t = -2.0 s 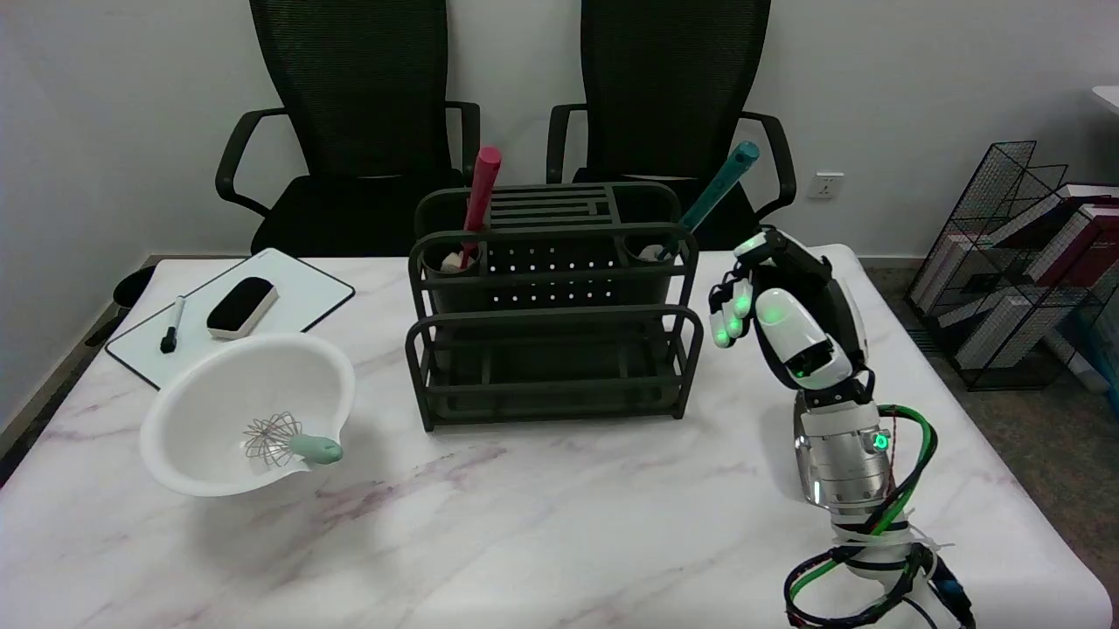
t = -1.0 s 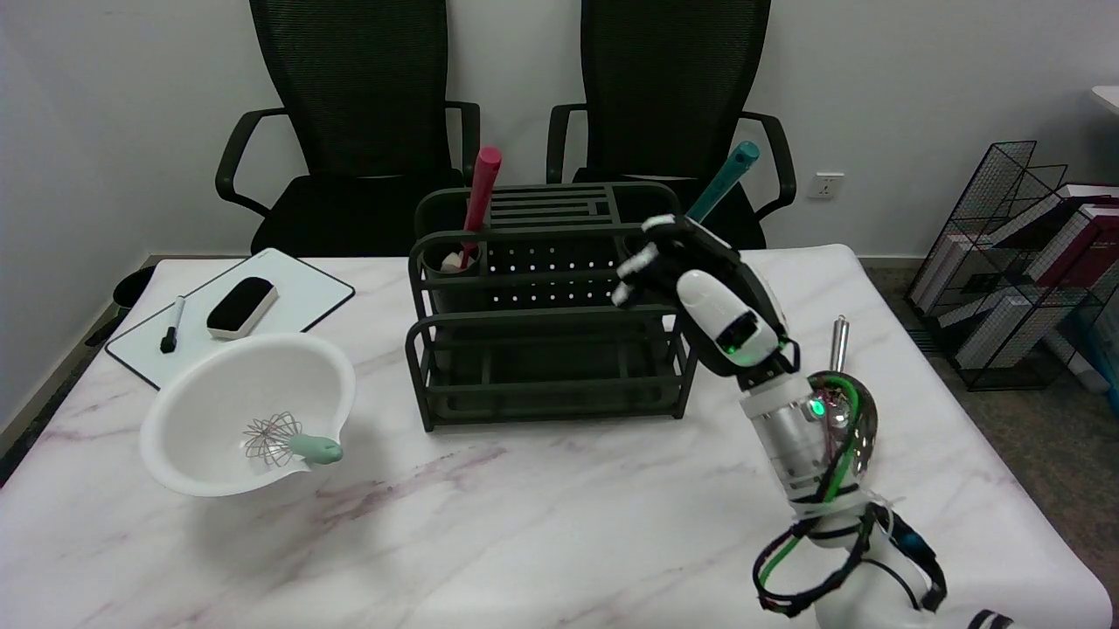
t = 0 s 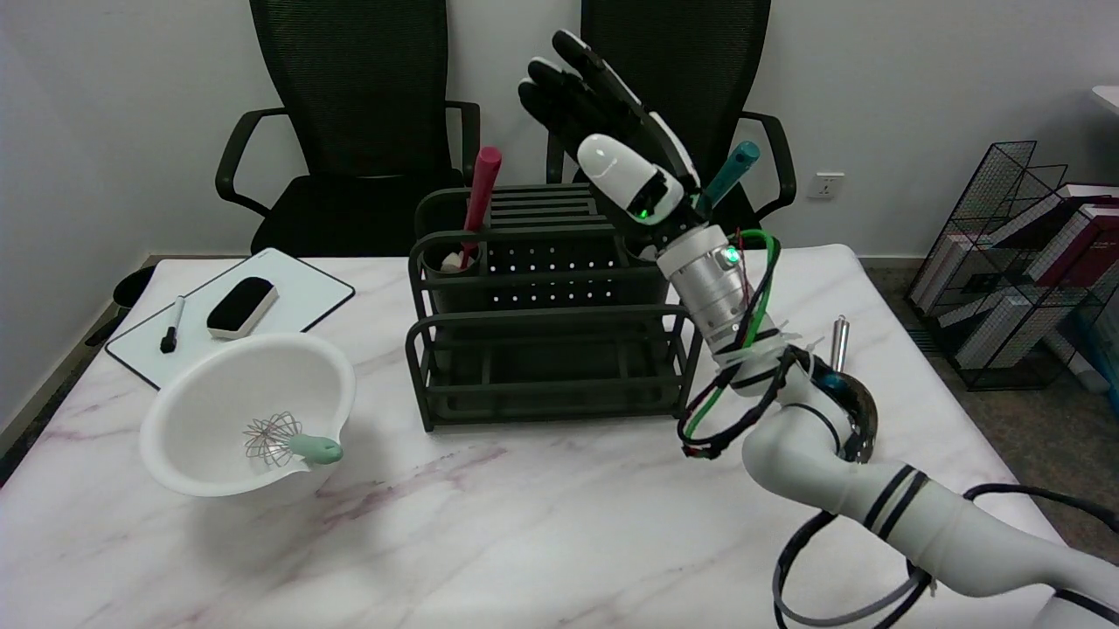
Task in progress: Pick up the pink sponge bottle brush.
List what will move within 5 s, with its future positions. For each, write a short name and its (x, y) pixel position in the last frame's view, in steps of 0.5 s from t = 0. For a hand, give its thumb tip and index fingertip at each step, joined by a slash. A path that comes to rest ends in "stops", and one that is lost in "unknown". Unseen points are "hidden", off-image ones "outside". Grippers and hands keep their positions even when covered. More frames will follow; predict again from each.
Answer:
five-fingered robot hand: (586, 142)/(558, 33) (584, 152)/(556, 3) (525, 165)/(528, 19) (468, 185)/(490, 36) (411, 204)/(453, 52) (390, 206)/(435, 61) (406, 172)/(458, 55) (421, 153)/(474, 61) (434, 143)/(486, 75) (426, 144)/(472, 78) (414, 150)/(458, 82)

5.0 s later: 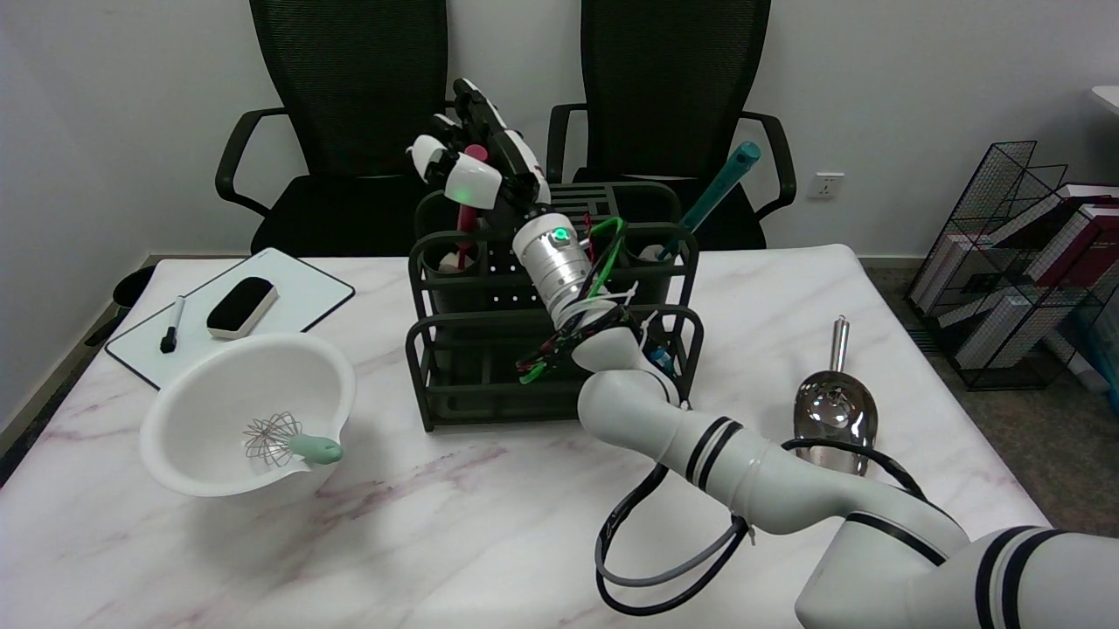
pink sponge bottle brush: (463, 225) (458, 224) (458, 224) (458, 224) (458, 224) (457, 225) (454, 224) (448, 220) (437, 211) (430, 198) (434, 190)
five-fingered robot hand: (414, 150)/(458, 82) (414, 159)/(399, 124) (413, 161)/(404, 129) (396, 152)/(417, 135) (389, 145)/(425, 139) (395, 139)/(424, 143) (391, 134)/(418, 143) (371, 128)/(404, 136) (349, 120)/(386, 128) (335, 104)/(374, 113) (340, 94)/(379, 107)

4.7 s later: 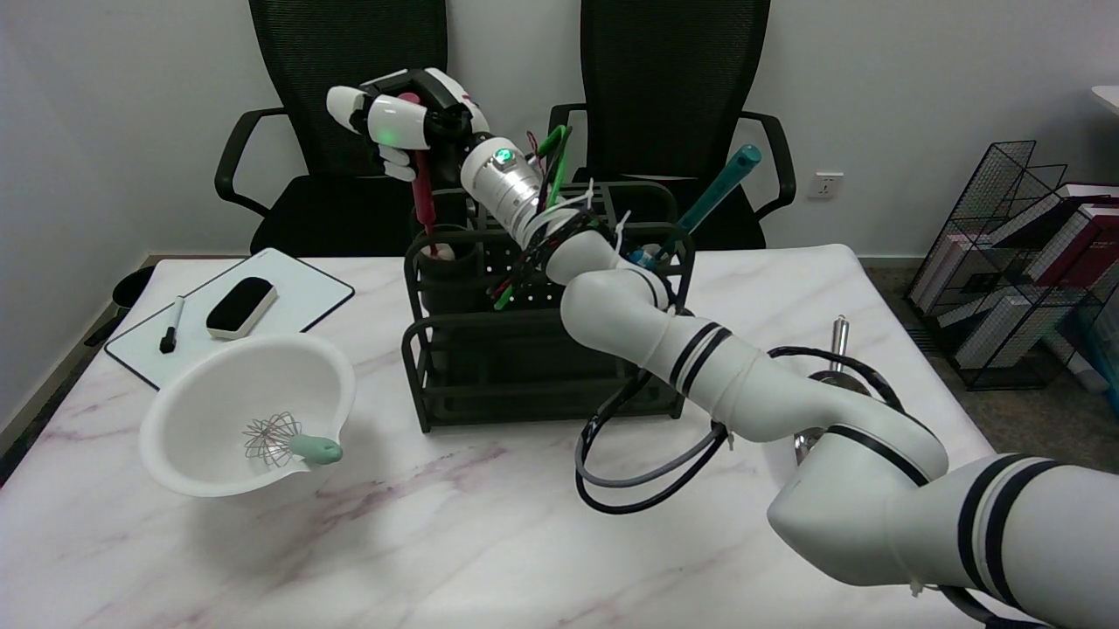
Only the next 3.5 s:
pink sponge bottle brush: (427, 192) (440, 189) (450, 176) (451, 148) (442, 125) (434, 111) (481, 172) (542, 251)
five-fingered robot hand: (330, 96)/(369, 107) (346, 93)/(385, 108) (361, 75)/(399, 93) (369, 34)/(406, 55) (379, 4)/(413, 25) (406, 1)/(433, 4) (481, 43)/(498, 62) (568, 96)/(574, 140)

